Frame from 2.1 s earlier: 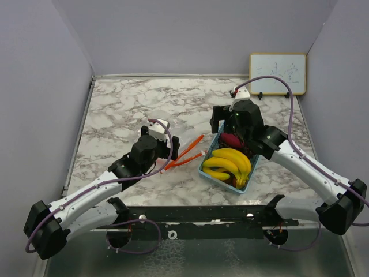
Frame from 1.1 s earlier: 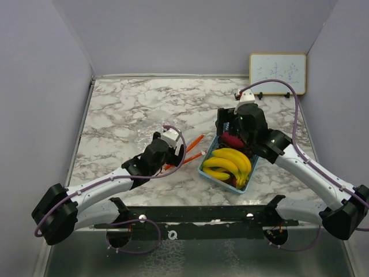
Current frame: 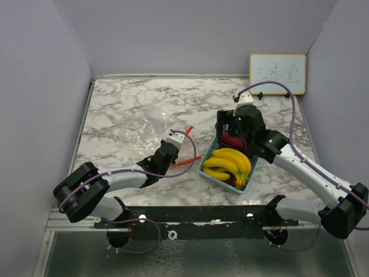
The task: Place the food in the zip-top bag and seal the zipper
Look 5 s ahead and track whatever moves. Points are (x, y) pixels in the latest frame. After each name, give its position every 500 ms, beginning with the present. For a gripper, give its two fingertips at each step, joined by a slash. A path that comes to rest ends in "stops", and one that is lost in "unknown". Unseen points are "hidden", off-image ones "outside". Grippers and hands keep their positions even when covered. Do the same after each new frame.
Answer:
clear zip-top bag with orange zipper: (155, 132) (156, 125) (160, 129) (160, 129) (165, 130) (167, 130) (170, 130) (172, 130) (174, 129) (171, 131) (172, 133)
clear zip-top bag with orange zipper: (178, 144) (180, 144) (180, 144) (180, 144) (180, 144) (182, 142) (184, 140) (185, 138) (185, 136) stops
robot's left gripper: (172, 146)/(173, 146) (168, 131)/(168, 131) (174, 136)/(174, 136) (174, 135)/(174, 135) (174, 135)/(174, 135) (156, 129)/(163, 129) (167, 128)/(181, 131) (174, 136)/(186, 139) (168, 139)/(168, 139) (154, 135)/(154, 135) (159, 138)/(160, 138)
robot's right gripper: (216, 125)/(238, 121) (206, 129)/(225, 122) (184, 125)/(199, 120) (176, 126)/(189, 121) (180, 125)/(181, 124) (195, 127)/(196, 127) (186, 123)/(186, 122) (185, 121)/(186, 121) (188, 124)/(189, 123) (197, 130)/(200, 130) (189, 133)/(207, 126)

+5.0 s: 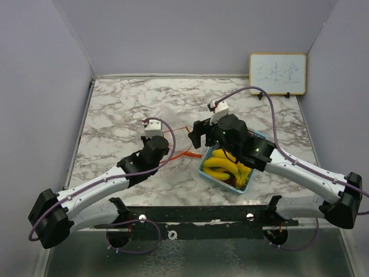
clear zip-top bag with orange zipper: (172, 133) (175, 131) (177, 129) (178, 130) (179, 128) (181, 125) (187, 125) (183, 116) (180, 108) (197, 121) (198, 118)
yellow banana bunch: (234, 163) (234, 163) (234, 163) (231, 158) (225, 144) (219, 125) (206, 120) (213, 122) (213, 124) (215, 127) (212, 126)
robot's left gripper: (160, 138)/(160, 138) (163, 136)/(163, 136) (165, 136)/(165, 136) (165, 136)/(165, 136) (165, 136)/(165, 136) (168, 129)/(168, 129) (175, 128)/(175, 128) (183, 120)/(183, 120) (189, 116)/(189, 116) (189, 117)/(190, 117) (185, 113)/(185, 113)
robot's right gripper: (189, 133)/(207, 126) (227, 159)/(250, 159) (235, 177)/(259, 178) (231, 171)/(249, 173) (244, 165)/(250, 165) (233, 141)/(239, 141) (219, 135)/(225, 134) (227, 139)/(233, 138) (229, 137)/(235, 136) (235, 139)/(242, 139) (233, 135)/(240, 134)

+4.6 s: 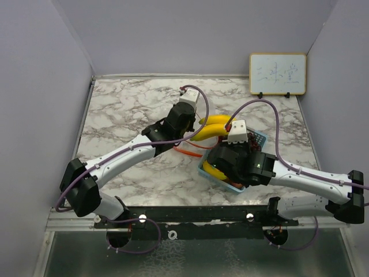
clear zip-top bag with orange zipper: (199, 122) (198, 117) (195, 114) (192, 115) (179, 111) (186, 110) (195, 110) (195, 107) (191, 113) (178, 121) (173, 127)
yellow banana bunch: (214, 128) (211, 126) (208, 126) (205, 126) (209, 127) (211, 125) (210, 121) (210, 118) (202, 120) (190, 127) (186, 135)
robot's left gripper: (189, 115)/(189, 115) (184, 113)/(184, 113) (183, 109)/(184, 109) (180, 117)/(180, 117) (182, 116)/(182, 117) (190, 115)/(191, 115) (193, 110)/(193, 110) (194, 108)/(194, 108) (183, 112)/(183, 112) (186, 112)/(186, 112) (190, 114)/(190, 114)
robot's right gripper: (235, 141)/(242, 140) (232, 135)/(239, 133) (225, 139)/(232, 137) (224, 136)/(230, 135) (230, 143)/(236, 143) (227, 139)/(233, 140) (225, 138)/(231, 138) (225, 136)/(231, 136) (218, 132)/(224, 132) (200, 134)/(207, 133) (190, 133)/(196, 130)

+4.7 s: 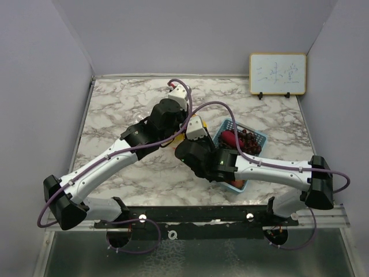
clear zip-top bag with orange zipper: (171, 122) (175, 130) (179, 138) (183, 146) (184, 144) (184, 137) (182, 134) (178, 132) (179, 135) (178, 145) (168, 135)
yellow banana bunch: (186, 130) (187, 137) (188, 144) (190, 151) (190, 150) (190, 144) (188, 141) (185, 141) (182, 144) (178, 152) (158, 141)
clear zip-top bag with orange zipper: (186, 134) (186, 132) (186, 130) (186, 129) stops
robot's left gripper: (191, 118)/(191, 118) (194, 118)/(195, 118) (200, 125)/(200, 125) (196, 139)/(196, 139) (193, 126)/(193, 126) (189, 121)/(189, 121) (189, 121)/(189, 121) (184, 120)/(184, 120) (178, 123)/(178, 123) (162, 143)/(162, 143) (158, 130)/(159, 130)
robot's right gripper: (198, 136)/(204, 134) (189, 137)/(195, 134) (196, 142)/(202, 138) (198, 144)/(215, 135) (216, 148)/(231, 145) (210, 147)/(223, 145) (202, 145)/(210, 143) (199, 138)/(208, 138) (197, 134)/(198, 133) (190, 127)/(190, 127) (184, 127)/(185, 127)

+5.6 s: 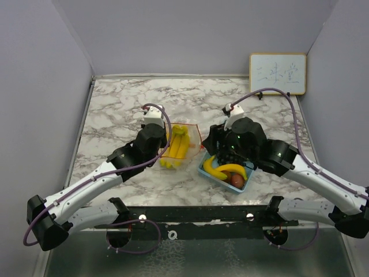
clear zip-top bag with orange zipper: (180, 145) (170, 151) (170, 150) stops
yellow banana bunch: (176, 147) (168, 148) (166, 148) (166, 148) (166, 148) (166, 148) (166, 148) (166, 148) (166, 148) (165, 148) (165, 151)
single yellow banana: (213, 169) (213, 169) (213, 169) (213, 167) (213, 168) (214, 168) (210, 164) (204, 159) (194, 153) (182, 145) (182, 151)
robot's right gripper: (203, 142)/(216, 138) (216, 174)/(229, 171) (216, 181)/(225, 179) (216, 173)/(223, 172) (209, 165)/(224, 162) (205, 165)/(217, 163) (206, 171)/(213, 170) (208, 159)/(214, 158) (189, 166)/(191, 162) (173, 150)/(177, 148) (172, 155)/(176, 152)

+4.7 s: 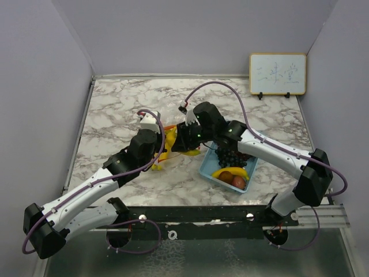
clear zip-top bag with orange zipper: (167, 148) (168, 149) (174, 154) (175, 159) (171, 157) (167, 157) (166, 158) (166, 158) (167, 157) stops
yellow banana bunch: (164, 149) (165, 151) (167, 153) (168, 156) (166, 154) stops
single yellow banana: (182, 145) (183, 154) (184, 157) (181, 167) (174, 168) (169, 168) (168, 168) (168, 168) (169, 168) stops
brown kiwi: (226, 177) (226, 177) (226, 177) (226, 177) (226, 177) (226, 177) (226, 177) (223, 178) (203, 172) (180, 166) (169, 162)
clear zip-top bag with orange zipper: (182, 126) (182, 126) (185, 121) (188, 119) stops
robot's left gripper: (165, 135)/(166, 135) (168, 134)/(168, 134) (175, 135)/(175, 135) (181, 147)/(181, 147) (165, 137)/(165, 137) (161, 139)/(162, 139) (161, 139)/(161, 139) (162, 139)/(162, 139) stops
robot's right gripper: (173, 149)/(177, 147) (173, 161)/(177, 157) (176, 163)/(180, 159) (174, 162)/(187, 151) (211, 167)/(227, 163) (222, 177)/(237, 176) (221, 177)/(231, 176) (219, 176)/(226, 175) (190, 160)/(196, 156) (169, 156)/(180, 149) (191, 151)/(208, 145)

